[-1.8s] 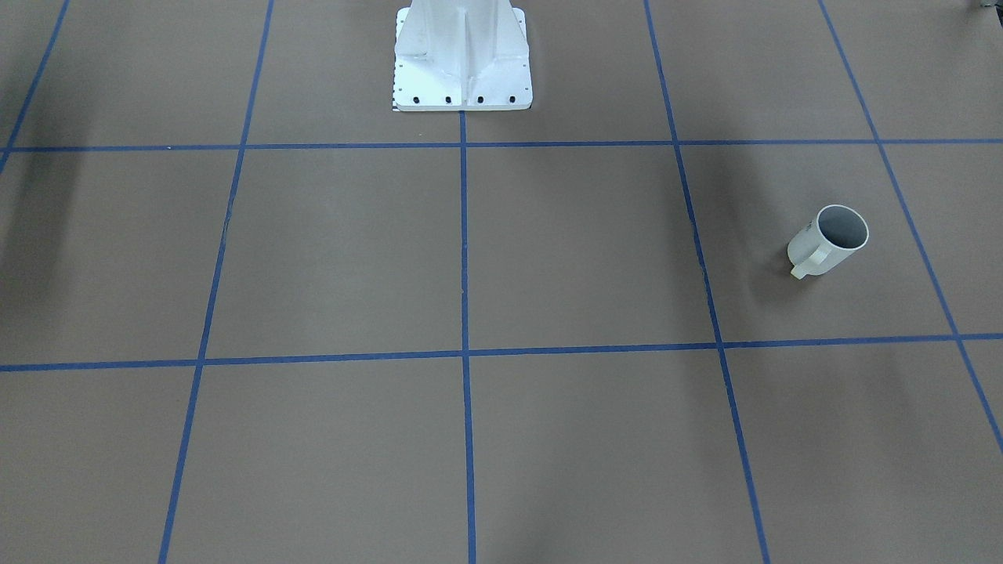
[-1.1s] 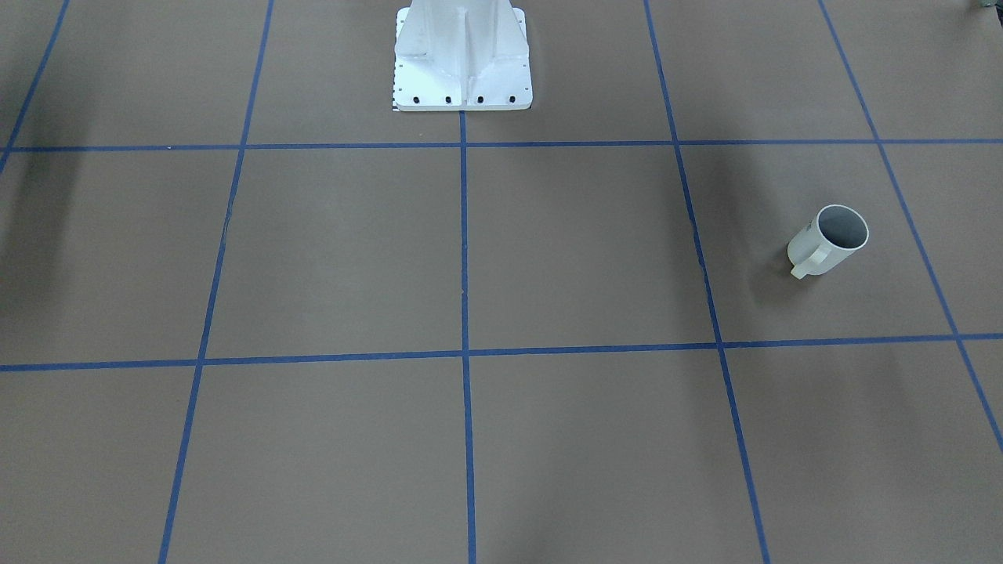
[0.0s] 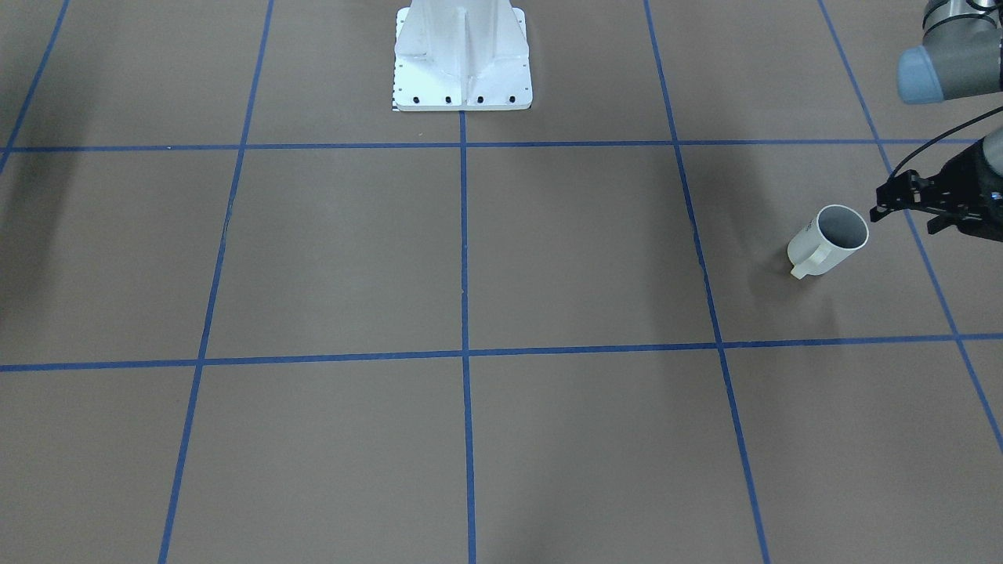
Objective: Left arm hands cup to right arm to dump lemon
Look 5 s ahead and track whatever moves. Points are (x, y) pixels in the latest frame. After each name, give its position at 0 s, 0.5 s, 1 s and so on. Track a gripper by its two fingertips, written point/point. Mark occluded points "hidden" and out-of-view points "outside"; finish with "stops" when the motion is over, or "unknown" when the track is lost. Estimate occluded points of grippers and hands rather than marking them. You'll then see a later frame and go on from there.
white mug: (827, 241) (827, 241) (827, 241) (820, 237) (805, 229) (790, 220) (737, 217) (619, 224) (501, 230) (431, 240) (402, 247)
yellow-green lemon: hidden hidden hidden hidden hidden hidden hidden hidden (451, 233) (435, 240) (406, 249)
left gripper: outside outside outside outside outside outside outside outside (274, 252)/(334, 226) (300, 236)/(360, 212) (341, 211)/(403, 191)
right gripper: (873, 219)/(873, 210) (858, 221)/(858, 211) (843, 223)/(843, 212) (831, 220)/(831, 210) (823, 212)/(822, 202) (814, 204)/(813, 194) (761, 201)/(760, 191) (632, 206)/(632, 196) (503, 211)/(504, 201) (427, 220)/(429, 210) (395, 229)/(398, 219)

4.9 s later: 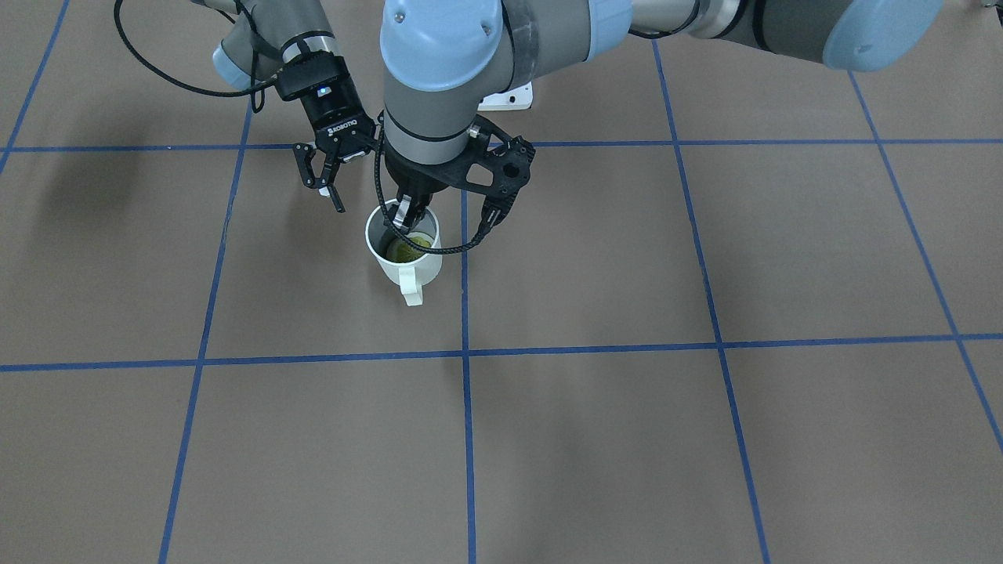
white mug: (404, 249) (386, 237) (382, 230) (380, 224) (378, 218) (374, 211) (371, 205) (368, 201) (367, 198) (361, 197) (316, 203)
yellow-green lemon: (409, 251) (391, 237) (387, 229) (385, 223) (382, 216) (379, 210) (375, 205) (373, 202) (371, 199) (365, 199) (351, 204)
left gripper: (340, 211)/(401, 191) (350, 205)/(415, 188) (346, 208)/(414, 194) (341, 212)/(410, 199) (341, 214)/(410, 201) (340, 215)/(409, 202) (340, 216)/(408, 202) (340, 217)/(407, 203) (340, 218)/(406, 204) (335, 220)/(401, 207) (291, 225)/(356, 213)
right gripper: (398, 230)/(401, 221) (376, 218)/(380, 208) (371, 211)/(375, 202) (368, 206)/(372, 196) (364, 200)/(369, 190) (360, 194)/(365, 182) (356, 188)/(363, 173) (354, 178)/(361, 163) (351, 167)/(359, 153) (349, 152)/(357, 137) (356, 132)/(365, 118)

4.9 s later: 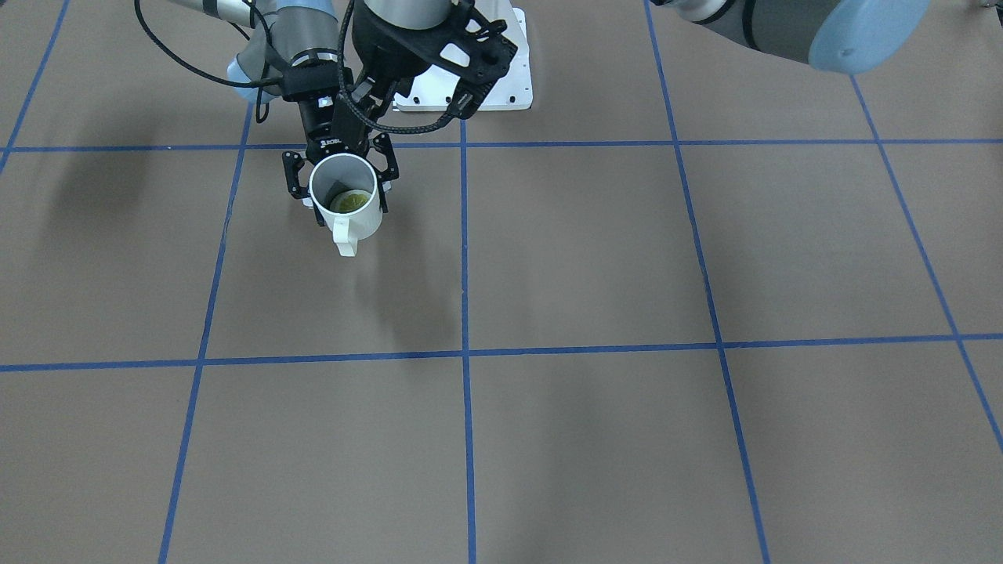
white mug: (346, 201) (136, 217) hidden hidden hidden hidden hidden hidden hidden hidden hidden
left gripper: (320, 224)/(386, 211) (117, 232)/(181, 224) outside outside outside outside outside outside outside outside outside
right gripper: (348, 125)/(357, 111) (406, 172)/(413, 159) (430, 191)/(436, 179) (430, 191)/(436, 179) (431, 191)/(437, 179) (431, 191)/(437, 179) (431, 191)/(437, 179) (434, 191)/(441, 179) (441, 191)/(447, 179) (447, 194)/(453, 182) (453, 198)/(459, 186)

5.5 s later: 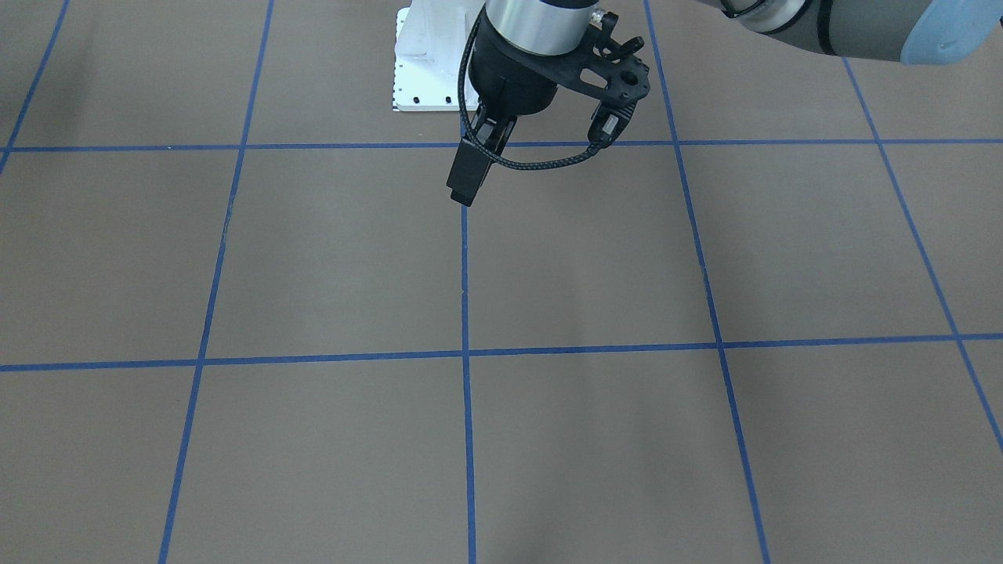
white mug: hidden hidden hidden hidden hidden (96, 331) (265, 280) (325, 249) (354, 224) (377, 203) (380, 197)
left gripper: outside outside outside outside outside (91, 313)/(140, 334) (238, 282)/(306, 291) (294, 258)/(364, 263) (325, 237)/(393, 239) (349, 219)/(414, 219) (351, 212)/(417, 211)
right gripper: (459, 202)/(465, 190) (459, 202)/(465, 190) (455, 197)/(460, 184) (447, 188)/(452, 175) (439, 180)/(443, 166) (421, 179)/(424, 163) (419, 210)/(412, 193) (404, 201)/(393, 185) (386, 183)/(372, 167) (373, 168)/(358, 153) (375, 165)/(360, 150)

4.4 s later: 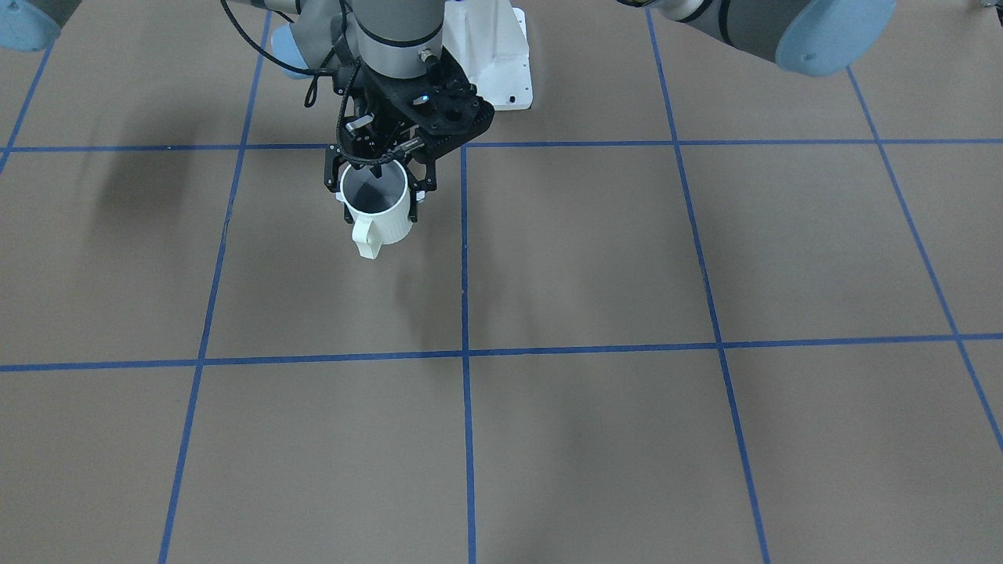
white mug: (376, 205) (379, 198) (382, 192) (384, 187) (385, 184) (386, 182) (384, 180) (450, 172) (535, 166) (634, 189) (734, 212)
left gripper: (348, 221)/(414, 221) (350, 214)/(416, 213) (353, 207)/(419, 205) (354, 203)/(421, 200) (353, 203)/(422, 199) (353, 202)/(423, 197) (353, 203)/(424, 199) (326, 224)/(396, 221) (296, 248)/(365, 244) outside outside
right gripper: (373, 169)/(357, 154) (374, 166)/(359, 151) (375, 163)/(361, 149) (376, 160)/(363, 147) (374, 157)/(365, 145) (373, 154)/(367, 144) (372, 150)/(365, 140) (457, 147)/(451, 137) (563, 147)/(558, 138) (662, 173)/(659, 164) (762, 200)/(760, 190)

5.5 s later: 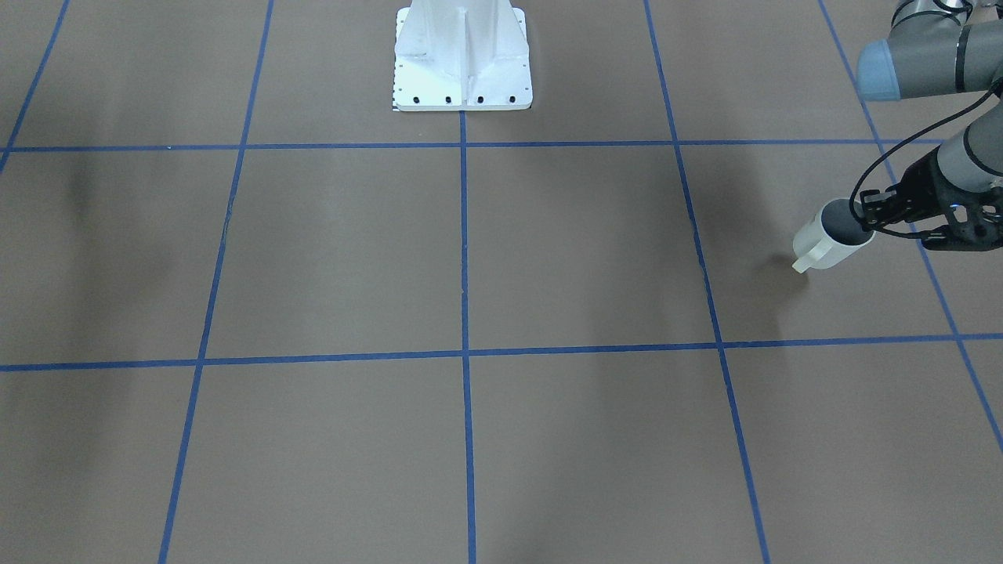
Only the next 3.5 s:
right gripper: (860, 226)/(859, 216) (884, 220)/(883, 211) (907, 214)/(907, 205) (920, 211)/(920, 202) outside outside outside outside

